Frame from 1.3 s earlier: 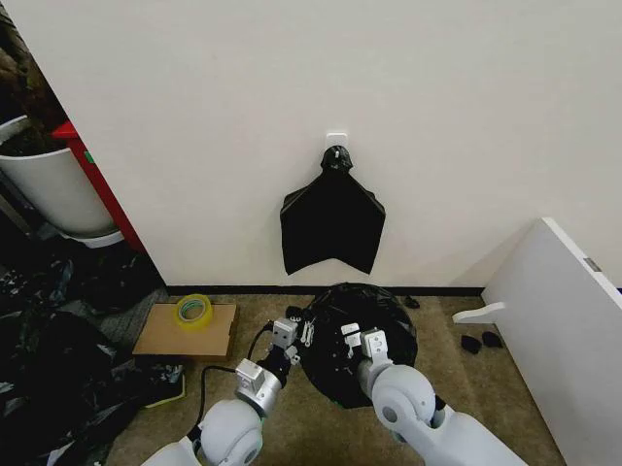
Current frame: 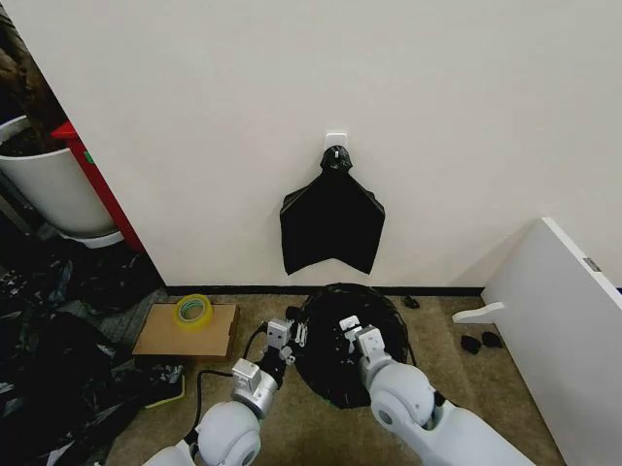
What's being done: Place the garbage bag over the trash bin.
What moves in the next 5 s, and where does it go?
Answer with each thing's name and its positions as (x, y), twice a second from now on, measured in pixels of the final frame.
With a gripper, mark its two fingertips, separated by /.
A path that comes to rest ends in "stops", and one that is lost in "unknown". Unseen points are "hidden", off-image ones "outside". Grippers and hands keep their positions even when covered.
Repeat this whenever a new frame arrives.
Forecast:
black garbage bag: (351, 344) (353, 344) (355, 348) (356, 345) (356, 344) (350, 343) (344, 342) (331, 337) (305, 325) (320, 325) (322, 331)
light green trash bin: (350, 347) (352, 347) (354, 350) (355, 348) (355, 347) (349, 346) (344, 345) (330, 341) (305, 331) (320, 332) (322, 338)
robot's left gripper: (307, 308)/(308, 308) (312, 307)/(313, 308) (312, 310)/(313, 310) (313, 307)/(314, 307) (313, 306)/(315, 307) (314, 307)/(316, 308) (312, 308)/(313, 308) (294, 305)/(295, 305) (263, 311)/(264, 311) (280, 318)/(281, 317) (277, 317)/(288, 312)
robot's right gripper: (338, 332)/(337, 332) (342, 341)/(342, 341) (334, 333)/(334, 333) (332, 329)/(332, 329) (328, 334)/(327, 334) (324, 342)/(324, 342) (323, 344)/(323, 344) (353, 325)/(335, 336) (373, 296)/(335, 314) (377, 303)/(338, 316) (377, 306)/(338, 317)

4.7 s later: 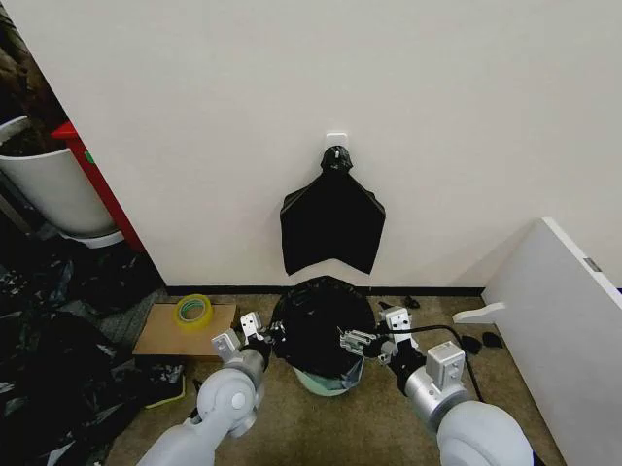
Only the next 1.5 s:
robot's left gripper: (281, 320)/(283, 319) (268, 315)/(285, 307) (226, 293)/(266, 297) (177, 328)/(229, 328)
robot's right gripper: (377, 304)/(337, 316) (379, 306)/(340, 318) (422, 281)/(380, 284) (464, 313)/(414, 313)

